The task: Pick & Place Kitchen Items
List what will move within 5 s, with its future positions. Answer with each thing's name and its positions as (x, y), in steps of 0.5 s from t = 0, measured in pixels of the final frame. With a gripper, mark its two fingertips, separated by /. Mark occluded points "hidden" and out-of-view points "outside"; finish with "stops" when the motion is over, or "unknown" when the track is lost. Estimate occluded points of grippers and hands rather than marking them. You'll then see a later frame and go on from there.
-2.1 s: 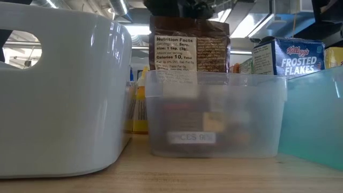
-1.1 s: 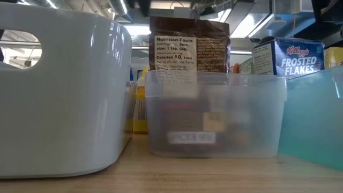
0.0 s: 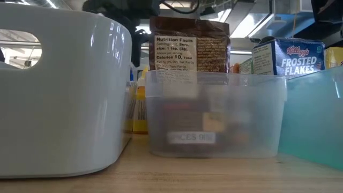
blue-capped bottle: (129, 103) (129, 103) (129, 103) (129, 103) (131, 103) (132, 102) (129, 73) (112, 26) hidden hidden hidden
robot's left gripper: (137, 66)/(128, 62) (134, 79)/(125, 76) (138, 82)/(130, 78) (136, 94)/(126, 91) (137, 98)/(129, 97) (138, 98)/(131, 96) (138, 71)/(131, 68) (122, 15)/(114, 5) outside outside outside
robot's right gripper: outside/(319, 17) outside/(319, 17) outside/(319, 17) outside/(319, 17) outside/(320, 17) outside/(319, 17) outside/(319, 18) outside/(317, 27) outside/(316, 16) outside/(317, 5) outside/(321, 4)

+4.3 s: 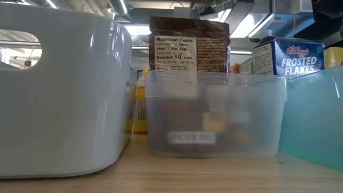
blue-capped bottle: hidden hidden hidden (97, 16) (95, 38) (93, 61) (92, 75) stops
robot's left gripper: outside outside (94, 7)/outside (116, 42)/(90, 26) (112, 64)/(82, 49) (120, 64)/(88, 49) (123, 63)/(90, 50) (146, 8)/outside (154, 25)/(142, 18) (156, 27)/(139, 11) outside
robot's right gripper: outside/(317, 7) outside/(318, 5) outside/(325, 4) outside/(326, 4) outside/(330, 3) outside/(330, 3) outside/(330, 3) outside/(330, 3) outside/(329, 5) outside/(329, 7) outside/(322, 7)

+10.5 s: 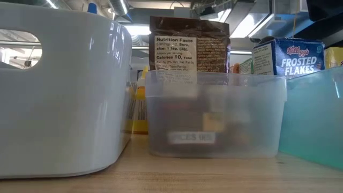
red-capped bottle: hidden (36, 47) (42, 74) hidden hidden hidden (114, 96) stops
robot's left gripper: outside (52, 35)/(34, 18) (47, 67)/(30, 57) (59, 82)/(45, 74) (60, 83)/(36, 70) (68, 75)/(46, 57) (66, 49)/(48, 29) (131, 33)/(123, 30) (153, 49)/(146, 42) (155, 70)/(146, 64) (155, 77)/(145, 70)
robot's right gripper: outside outside/(310, 10) outside/(309, 2) outside outside outside outside outside outside/(313, 4) outside/(314, 10) outside/(317, 11)

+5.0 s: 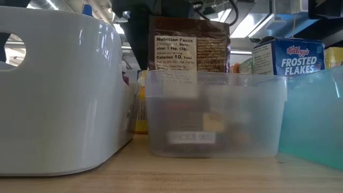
robot's left gripper: (155, 77)/(145, 70) (155, 76)/(145, 69) (151, 79)/(140, 72) (147, 86)/(135, 79) (150, 90)/(139, 85) (157, 90)/(147, 85) (157, 91)/(147, 85) (156, 93)/(146, 88) (153, 102)/(142, 98) (150, 101)/(143, 98) (147, 102)/(141, 98)
robot's right gripper: outside/(317, 11) outside/(317, 14) outside/(317, 14) outside/(315, 14) outside/(308, 19) stops

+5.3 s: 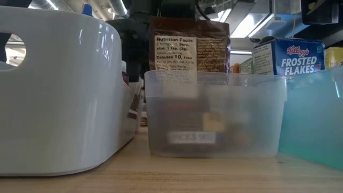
yellow bottle: (136, 98) (141, 63) (160, 20) (130, 2) (64, 3) (39, 12) (35, 31) hidden hidden hidden hidden
robot's left gripper: (140, 100)/(133, 96) (146, 74)/(140, 68) (163, 23)/(158, 11) outside outside outside (59, 27)/(30, 6) (73, 59)/(47, 45) (72, 84)/(45, 75) (80, 85)/(49, 75) (88, 87)/(49, 74)
robot's right gripper: outside/(308, 20) outside/(308, 28) outside/(309, 28) outside/(308, 27) outside/(308, 21) outside/(299, 17) outside/(303, 16) stops

